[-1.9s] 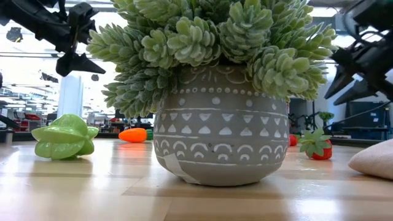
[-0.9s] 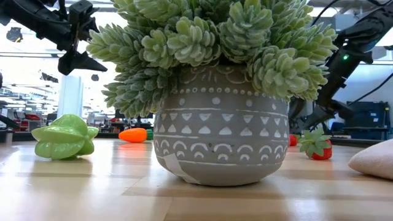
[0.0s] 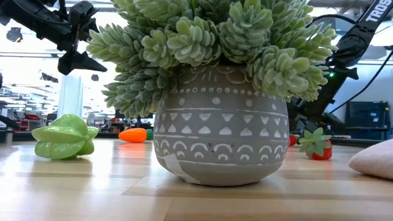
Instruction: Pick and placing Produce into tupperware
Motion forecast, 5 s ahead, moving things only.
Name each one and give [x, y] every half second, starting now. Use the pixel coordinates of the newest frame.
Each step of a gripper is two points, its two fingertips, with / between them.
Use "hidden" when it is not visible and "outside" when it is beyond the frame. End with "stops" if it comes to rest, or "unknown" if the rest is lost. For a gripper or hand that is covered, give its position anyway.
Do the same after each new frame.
robot's right gripper: [279, 138]/[294, 143] [280, 140]/[292, 144] [281, 140]/[290, 143] [280, 140]/[288, 142] [265, 127]/[272, 130] [242, 99]/[248, 102] [232, 84]/[238, 88] [230, 83]/[236, 87] [225, 85]/[231, 90] [208, 99]/[214, 103] [204, 102]/[210, 106]

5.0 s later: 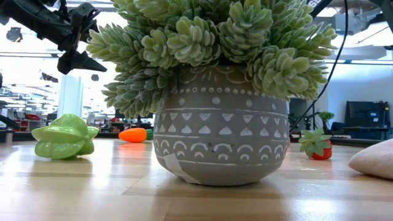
robot's left gripper: [107, 69]/[115, 54] [107, 69]/[115, 54] [107, 70]/[115, 54] [107, 70]/[115, 54] [107, 70]/[115, 54] [103, 74]/[112, 62] [109, 95]/[116, 91] [123, 116]/[131, 115] [126, 125]/[136, 126] [132, 135]/[141, 135] [135, 132]/[144, 132]
robot's right gripper: [204, 102]/[210, 106] [212, 109]/[218, 112] [214, 111]/[220, 114] [213, 112]/[220, 115] [212, 110]/[221, 115] [224, 74]/[231, 79] [244, 34]/[247, 42] [263, 25]/[266, 33] [276, 17]/[280, 25] stops

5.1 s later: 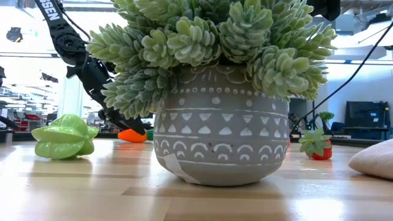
orange toy carrot: [135, 135] [137, 135] [137, 135] [136, 135] [136, 136] [136, 135] [140, 124] hidden hidden hidden hidden
robot's left gripper: [135, 132]/[143, 133] [132, 135]/[137, 137] [133, 132]/[141, 133] [136, 144]/[144, 145] [137, 143]/[144, 144] [138, 143]/[143, 144] [144, 130]/[150, 129] [170, 95]/[175, 91] [182, 69]/[187, 65] [188, 75]/[193, 71] [204, 102]/[209, 98]

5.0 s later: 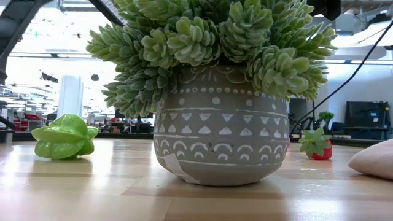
robot's left gripper: [204, 102]/[209, 98] [205, 106]/[211, 102] [197, 113]/[204, 109] [199, 112]/[206, 108] [187, 95]/[191, 89] [175, 54]/[176, 44] [141, 41]/[143, 30] [119, 44]/[120, 32] [111, 40]/[112, 27] stops
robot's right gripper: [275, 15]/[280, 24] [277, 13]/[281, 22] [276, 13]/[281, 22] [278, 15]/[282, 24] [309, 58]/[315, 62] [310, 95]/[319, 100] [301, 117]/[307, 118] [281, 122]/[288, 124] [281, 125]/[290, 130] [280, 127]/[288, 131] [279, 129]/[284, 132]

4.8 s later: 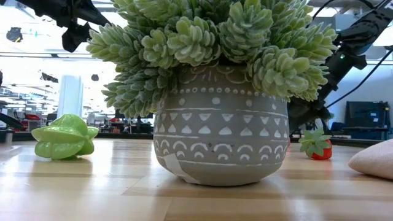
robot's right gripper: [278, 125]/[283, 128] [277, 137]/[282, 139] [274, 138]/[277, 138] [276, 144]/[280, 144] [270, 144]/[274, 145] [271, 145]/[273, 145] [270, 144]/[273, 144] [248, 109]/[251, 110] [236, 77]/[238, 79] [222, 89]/[225, 90] [201, 102]/[204, 104]

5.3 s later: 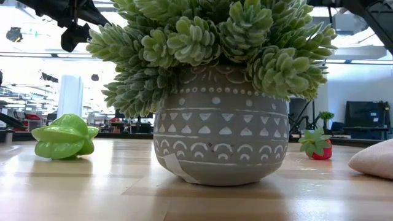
robot's left gripper: [111, 42]/[114, 31] [111, 42]/[114, 32] [111, 42]/[114, 32] [106, 51]/[109, 42] [93, 72]/[95, 67] [107, 83]/[105, 75] [89, 88]/[75, 88] [85, 113]/[69, 115] [85, 129]/[67, 132] [91, 142]/[74, 146] [91, 141]/[77, 144]
robot's right gripper: [201, 109]/[204, 111] [205, 111]/[208, 112] [203, 110]/[210, 113] [198, 92]/[205, 97] [209, 39]/[212, 47] outside/[217, 4] outside outside outside outside outside

